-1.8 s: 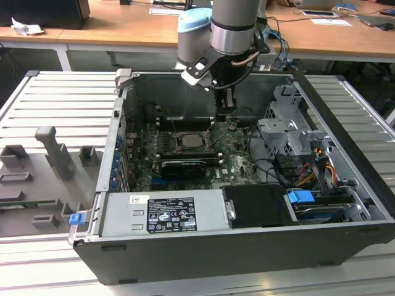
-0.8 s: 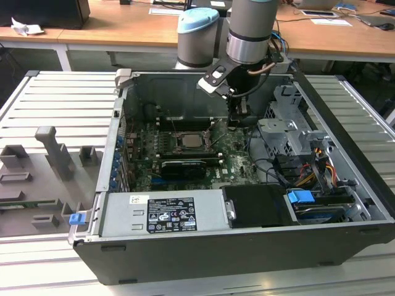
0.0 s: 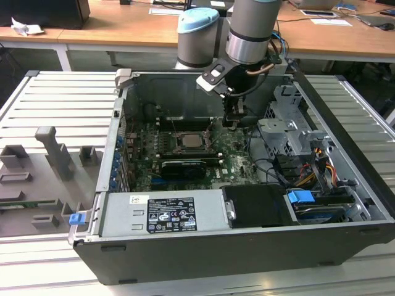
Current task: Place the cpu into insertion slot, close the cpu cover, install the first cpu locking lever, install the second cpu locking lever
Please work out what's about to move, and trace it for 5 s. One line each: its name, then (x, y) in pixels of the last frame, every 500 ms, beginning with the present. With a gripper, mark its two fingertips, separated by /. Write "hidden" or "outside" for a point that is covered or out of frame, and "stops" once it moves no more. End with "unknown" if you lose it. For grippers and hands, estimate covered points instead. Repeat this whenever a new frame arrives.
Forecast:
metal cpu socket cover: (212, 132) (202, 137) (193, 141) stops
gripper: (226, 128)/(226, 127) (216, 128)/(216, 128) (206, 131)/(206, 131) (199, 132)/(199, 132) (197, 133)/(197, 133) (195, 133)/(195, 133) (194, 133)/(194, 133) (194, 133)/(194, 133) (194, 132)/(194, 132) (194, 129)/(194, 129) (195, 119)/(195, 119)

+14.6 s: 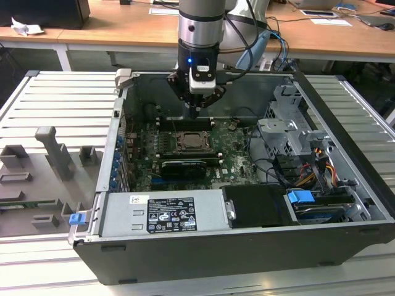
gripper: (194, 120)/(194, 120) (194, 120)/(194, 120) (194, 120)/(194, 120) (194, 120)/(193, 120) (194, 120)/(193, 120) (189, 117)/(188, 117) (184, 118)/(184, 118) (184, 118)/(183, 118) (183, 119)/(183, 119) (180, 119)/(180, 119) (176, 120)/(176, 120)

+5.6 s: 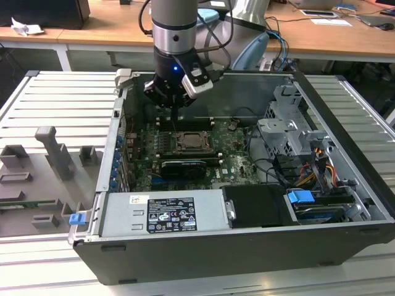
gripper: (174, 121)/(174, 121) (171, 122)/(170, 122) (166, 122)/(166, 122) (165, 121)/(165, 121) (165, 120)/(164, 120) (166, 119)/(166, 119) (167, 119)/(167, 119) (169, 119)/(169, 119) stops

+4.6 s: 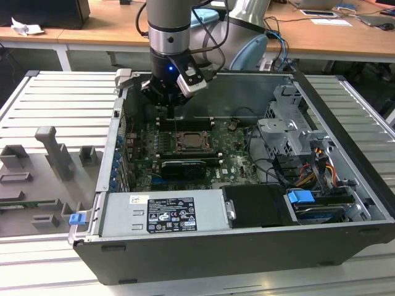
metal cpu locking lever: (175, 121) (176, 121) (177, 121) (177, 121) (180, 122) (183, 124) (186, 125) stops
gripper: (171, 119)/(171, 119) (172, 119)/(171, 119) (173, 119)/(173, 119) (174, 119)/(174, 119) (176, 119)/(176, 119) (180, 119)/(180, 119) (181, 118)/(180, 118) (181, 121)/(180, 121) stops

